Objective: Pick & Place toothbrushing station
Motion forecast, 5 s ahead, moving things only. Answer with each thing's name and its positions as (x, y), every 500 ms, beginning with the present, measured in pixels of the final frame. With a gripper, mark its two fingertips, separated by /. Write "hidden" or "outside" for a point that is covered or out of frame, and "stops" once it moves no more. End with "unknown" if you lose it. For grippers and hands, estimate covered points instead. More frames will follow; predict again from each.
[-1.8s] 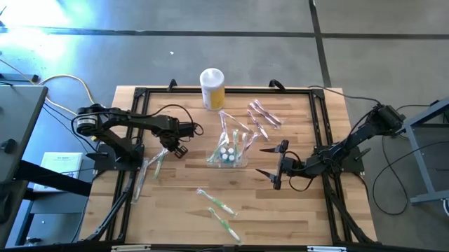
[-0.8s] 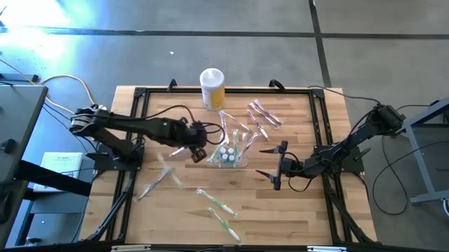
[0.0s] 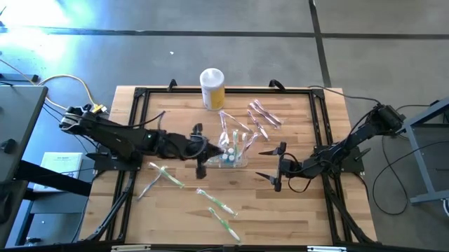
pink wrapped toothbrush: (216, 151) (208, 147) (209, 148) (209, 148) (208, 148) (210, 149) (212, 151) stops
robot's left gripper: (224, 149)/(224, 149) (207, 141)/(207, 142) (207, 141)/(207, 141) (209, 141)/(210, 141) (208, 139)/(209, 143) (211, 137)/(214, 144) (218, 126)/(222, 135) (203, 124)/(207, 133) (200, 129)/(205, 137) (200, 140)/(204, 148) (202, 142)/(205, 151)
robot's right gripper: (256, 172)/(258, 155) (256, 173)/(258, 155) (255, 171)/(258, 154) (255, 171)/(258, 154) (255, 171)/(258, 154) (255, 171)/(258, 154) (256, 162)/(262, 146) (267, 140)/(280, 129) (263, 136)/(275, 124) (271, 128)/(283, 117) (266, 141)/(273, 126)

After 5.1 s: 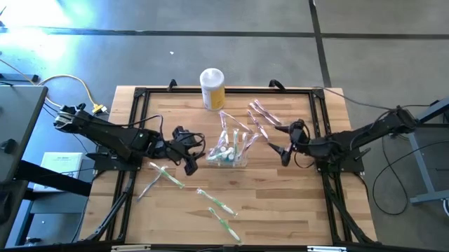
pink wrapped toothbrush: (268, 113) (268, 113) (268, 113) (268, 113) (268, 112) (273, 111) (271, 106) (262, 129) (253, 153) (243, 176) (242, 173)
robot's left gripper: (202, 145)/(205, 153) (202, 145)/(206, 153) (202, 146)/(205, 154) (201, 145)/(205, 154) (201, 145)/(205, 154) (202, 145)/(205, 153) (203, 145)/(206, 154) (212, 149)/(214, 159) (236, 166)/(237, 178) (240, 167)/(241, 179) (243, 166)/(242, 178)
robot's right gripper: (267, 142)/(274, 128) (273, 127)/(281, 116) (275, 117)/(285, 110) (272, 119)/(281, 111) (274, 119)/(276, 117) (279, 115)/(280, 114) (280, 115)/(281, 115) (273, 146)/(273, 145) (254, 173)/(254, 172) (246, 174)/(246, 173) (245, 171)/(245, 170)

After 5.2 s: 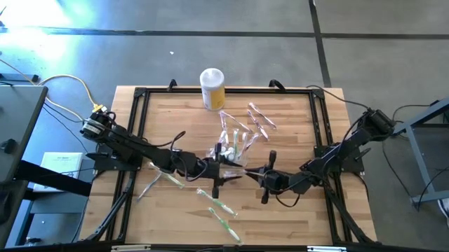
pink wrapped toothbrush: (242, 172) (242, 170) (241, 172) (240, 172) (240, 172) (240, 173) (241, 174) (241, 175) (245, 177) (262, 172) (269, 163)
robot's left gripper: (243, 167)/(243, 176) (242, 169)/(242, 170) (241, 171)/(241, 171) (247, 173)/(247, 174) (247, 173)/(247, 174) (247, 173)/(247, 174) (247, 174)/(247, 176) (247, 172)/(247, 178) (246, 170)/(246, 180) (227, 152)/(230, 166) (208, 150)/(210, 165)
robot's right gripper: (245, 172)/(245, 171) (244, 173)/(245, 169) (250, 181)/(251, 171) (243, 180)/(243, 170) (238, 177)/(239, 168) (239, 178)/(239, 170) (239, 176)/(239, 175) (239, 176)/(239, 175) (240, 177)/(240, 176) (258, 172)/(258, 171) (263, 168)/(263, 167)

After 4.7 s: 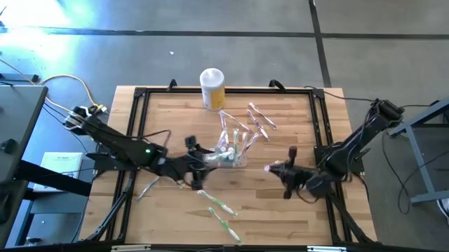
pink wrapped toothbrush: (272, 167) (265, 158) (252, 145) (243, 144) (240, 145) stops
robot's left gripper: (215, 152)/(218, 166) (207, 152)/(208, 167) (207, 154)/(208, 168) (207, 155)/(208, 169) (206, 156)/(207, 170) (206, 158)/(206, 172) stops
robot's right gripper: (266, 167)/(266, 166) (260, 158)/(260, 157) (248, 147)/(248, 147) (238, 147)/(238, 147) (237, 148)/(237, 146) (237, 154)/(238, 145) (242, 154)/(243, 145) (252, 149)/(256, 140) (262, 138)/(268, 132) stops

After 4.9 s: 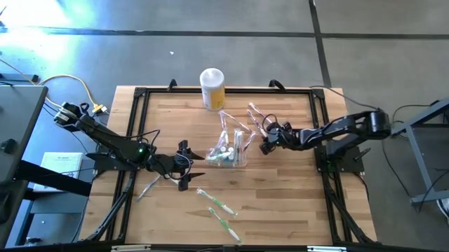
pink wrapped toothbrush: (258, 125) (258, 125) (259, 125) (259, 125) (268, 125) (265, 140) (257, 157) (248, 171) (245, 169) stops
robot's left gripper: (205, 160)/(205, 173) (205, 160)/(205, 173) (205, 160)/(205, 173) (204, 160)/(205, 173) (204, 160)/(205, 173) (207, 159)/(207, 173) (217, 164)/(216, 179) (227, 161)/(228, 176) (240, 159)/(239, 173) (245, 159)/(245, 174) (244, 160)/(245, 169)
robot's right gripper: (262, 136)/(268, 131) (262, 135)/(269, 131) (265, 134)/(267, 133) (268, 132)/(268, 132) (271, 130)/(272, 130) (272, 135)/(272, 134) (265, 167)/(265, 167) (253, 172)/(253, 171) stops

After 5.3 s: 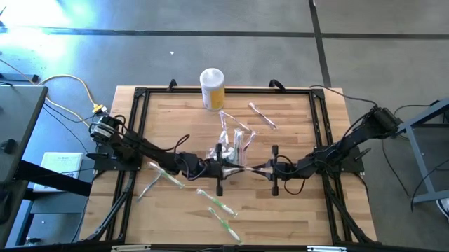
pink wrapped toothbrush: (244, 168) (231, 167) (217, 167) (214, 152) stops
robot's left gripper: (244, 166)/(244, 167) (240, 171)/(240, 172) (221, 169)/(221, 169) (213, 155)/(213, 156) (214, 151)/(214, 152) (214, 154)/(215, 156) (215, 150)/(216, 153) (215, 150)/(216, 155) (216, 142)/(218, 150) (198, 155)/(202, 162) (180, 180)/(184, 187)
robot's right gripper: (251, 171)/(251, 169) (254, 173)/(256, 160) (258, 181)/(259, 166) (259, 186)/(258, 171) (259, 186)/(258, 172) (259, 186)/(258, 172) (259, 186)/(258, 172) (259, 186)/(258, 172) (259, 186)/(258, 172) (259, 186)/(258, 172) (257, 182)/(257, 168)

